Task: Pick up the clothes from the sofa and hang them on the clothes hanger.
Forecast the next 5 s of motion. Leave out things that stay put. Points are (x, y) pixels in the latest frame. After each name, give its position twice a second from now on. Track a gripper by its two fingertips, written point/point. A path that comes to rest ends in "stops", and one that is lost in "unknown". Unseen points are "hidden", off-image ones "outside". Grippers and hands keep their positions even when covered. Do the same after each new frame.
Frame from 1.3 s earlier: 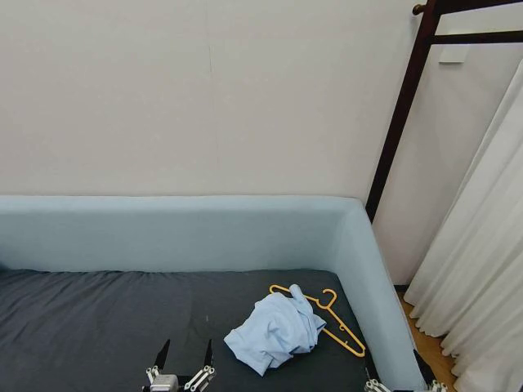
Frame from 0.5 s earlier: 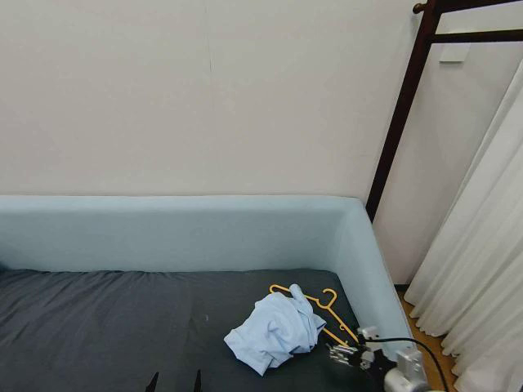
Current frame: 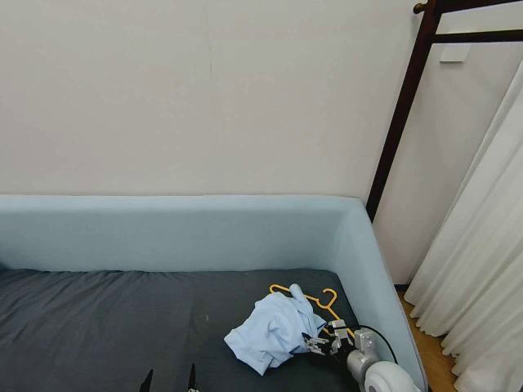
light blue shirt: (275, 330) (275, 330) (275, 329) (274, 321) (269, 278) (249, 229) (252, 228) (258, 263) (253, 299) (248, 329) (244, 338)
robot's left gripper: (153, 372)/(191, 366) (151, 373)/(189, 365) (146, 375)/(184, 364) (149, 372)/(186, 362) (147, 369)/(185, 358) (137, 372)/(175, 359) (138, 369)/(176, 357) (136, 368)/(173, 354) (107, 373)/(144, 355) (99, 376)/(137, 356) (93, 376)/(133, 357)
robot's right gripper: (328, 330)/(305, 333) (320, 329)/(308, 326) (309, 321)/(308, 321) (305, 272)/(305, 272) (276, 186)/(276, 186) (237, 107)/(237, 107) (270, 121)/(270, 121) (289, 137)/(288, 137) (198, 269)/(198, 269) (157, 295)/(154, 299) (193, 332)/(181, 356)

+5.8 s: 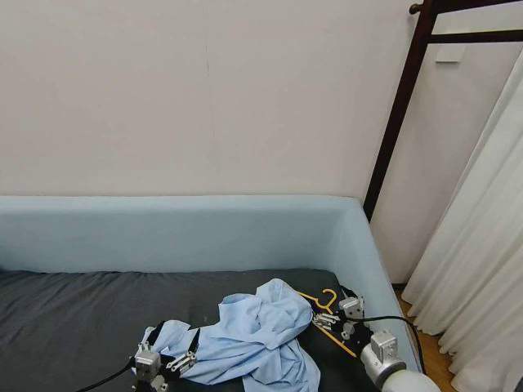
robot's left gripper: (165, 325)/(197, 331) (237, 333)/(261, 355) (269, 330)/(290, 353) (278, 332)/(293, 348) (281, 333)/(293, 345) (282, 337)/(283, 338) (246, 296)/(246, 297) (178, 306)/(178, 306) (170, 336)/(170, 336) (179, 348)/(179, 348) (178, 347)/(178, 347)
robot's right gripper: (340, 289)/(312, 300) (355, 301)/(324, 308) (369, 307)/(336, 311) (368, 308)/(334, 312) (371, 308)/(337, 311) (371, 310)/(337, 313) (368, 307)/(334, 311) (341, 298)/(310, 305) (314, 288)/(290, 305) (270, 277)/(255, 298) (260, 284)/(243, 300)

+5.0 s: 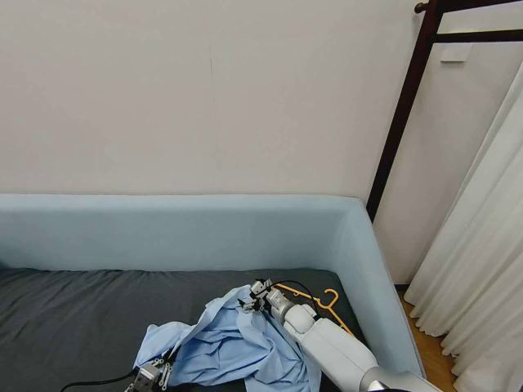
light blue shirt: (234, 345) (234, 345) (234, 345) (234, 345) (231, 326) (225, 280) (226, 239) (231, 225) (232, 251) (230, 300) (230, 339)
robot's left gripper: (178, 347)/(178, 347) (182, 345)/(182, 345) (180, 345)/(180, 345) (179, 345)/(179, 345) (178, 333)/(178, 333) (179, 222)/(179, 222) (156, 152)/(156, 152) (143, 106)/(143, 106) (159, 162)/(160, 162) (182, 243)/(182, 243) (187, 269)/(187, 269)
robot's right gripper: (260, 284)/(243, 300) (271, 299)/(256, 305) (270, 303)/(258, 305) (265, 303)/(263, 303) (262, 286)/(262, 286) (275, 214)/(275, 214) (272, 158)/(272, 158) (296, 150)/(296, 150) (293, 188)/(293, 188) (276, 273)/(276, 274) (271, 300)/(271, 301)

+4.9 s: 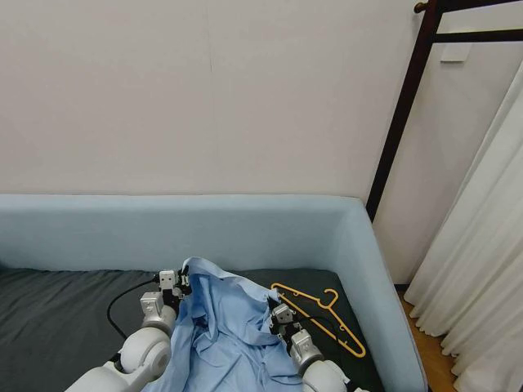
light blue shirt: (229, 339) (235, 339) (241, 339) (247, 340) (247, 340) (247, 340) (246, 339) (242, 336) (239, 333) (240, 334) (243, 335)
yellow clothes hanger: (320, 316) (320, 316) (320, 316) (320, 316) (319, 315) (319, 314) (317, 310) (311, 294) (306, 278) (273, 293) (258, 290)
robot's left gripper: (186, 268)/(186, 268) (189, 271)/(189, 271) (200, 274)/(200, 274) (207, 273)/(208, 273) (211, 272)/(211, 272) (209, 272)/(210, 272) (209, 271)/(209, 271) (208, 268)/(208, 268) (197, 257)/(197, 257) (200, 256)/(200, 256) (208, 263)/(208, 263)
robot's right gripper: (270, 300)/(270, 300) (287, 294)/(277, 300) (339, 296)/(318, 305) (353, 317)/(333, 327) (347, 318)/(335, 322) (338, 322)/(337, 322) (338, 315)/(337, 315) (346, 270)/(345, 270) (339, 282)/(338, 283) (308, 308)/(307, 309) (292, 297)/(291, 297)

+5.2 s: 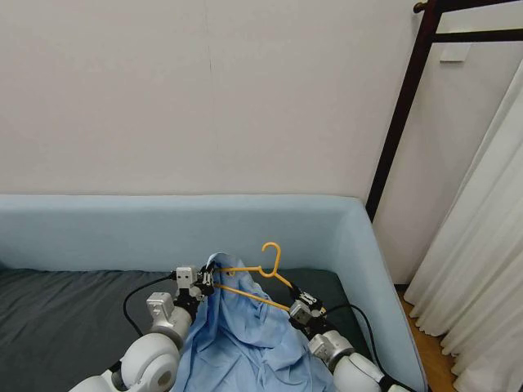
light blue shirt: (245, 335) (242, 334) (239, 332) (237, 332) (237, 329) stops
yellow clothes hanger: (257, 283) (253, 278) (249, 272) (246, 268) (248, 262) (253, 256) (260, 252) (265, 249) (264, 250) (262, 252) (258, 251)
robot's left gripper: (212, 264)/(212, 264) (216, 261)/(216, 261) (223, 269)/(223, 269) (227, 284)/(227, 284) (226, 294)/(231, 295) (209, 271)/(233, 284) (203, 215)/(223, 234) (220, 218)/(227, 238) (230, 238)/(235, 257) (232, 254)/(233, 262) (231, 260)/(231, 261)
robot's right gripper: (291, 287)/(291, 288) (272, 275)/(271, 276) (258, 286)/(258, 287) (272, 265)/(272, 266) (276, 264)/(276, 265) (284, 257)/(283, 257) (290, 252)/(289, 253) (298, 246)/(297, 247) (299, 247)/(298, 248) (293, 248)/(292, 249) (292, 252)/(291, 253)

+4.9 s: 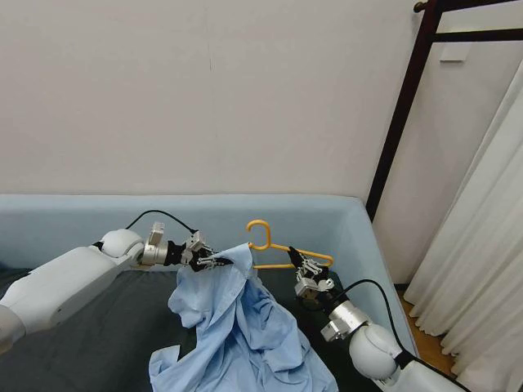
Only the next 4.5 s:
light blue shirt: (239, 328) (239, 327) (236, 333) (233, 336) (232, 338) (231, 339) (231, 340) (231, 341) (231, 342) (238, 335)
yellow clothes hanger: (261, 253) (250, 240) (238, 252) (236, 264) (234, 267) (232, 270) (233, 271) (231, 273) (229, 276) (227, 273)
robot's left gripper: (231, 260)/(231, 261) (227, 257)/(227, 258) (214, 273)/(214, 273) (210, 283)/(210, 283) (206, 284)/(206, 284) (207, 292)/(207, 292) (206, 292)/(206, 293) (206, 293)/(206, 294) (203, 294)/(203, 295) (200, 293)/(200, 293)
robot's right gripper: (292, 251)/(291, 252) (289, 258)/(283, 265) (325, 282)/(305, 296) (298, 299)/(279, 317) (283, 319)/(266, 342) (309, 304)/(286, 311) (300, 323)/(280, 337) (292, 327)/(282, 336) (286, 331)/(286, 332) (299, 298)/(299, 298)

